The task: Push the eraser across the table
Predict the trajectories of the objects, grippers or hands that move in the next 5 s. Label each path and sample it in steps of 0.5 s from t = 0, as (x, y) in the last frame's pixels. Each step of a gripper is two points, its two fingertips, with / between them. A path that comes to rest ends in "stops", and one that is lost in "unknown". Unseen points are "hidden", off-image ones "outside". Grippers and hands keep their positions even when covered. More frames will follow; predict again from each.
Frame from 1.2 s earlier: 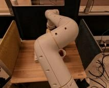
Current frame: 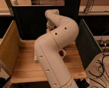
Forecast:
robot's right gripper: (48, 35)/(52, 30) (50, 33)/(50, 32) (47, 34)/(47, 34) (46, 39)/(46, 39) (46, 43)/(47, 43) (45, 43)/(46, 43) (43, 42)/(43, 42) (44, 40)/(45, 40) (45, 42)/(46, 42) (45, 45)/(46, 45) (46, 47)/(46, 46)

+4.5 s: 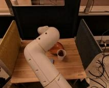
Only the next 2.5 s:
robot's right gripper: (45, 45)/(46, 45) (46, 47)/(46, 46) (43, 47)/(44, 47) (40, 50)/(41, 50) (37, 54)/(37, 53) (37, 51)/(37, 50)

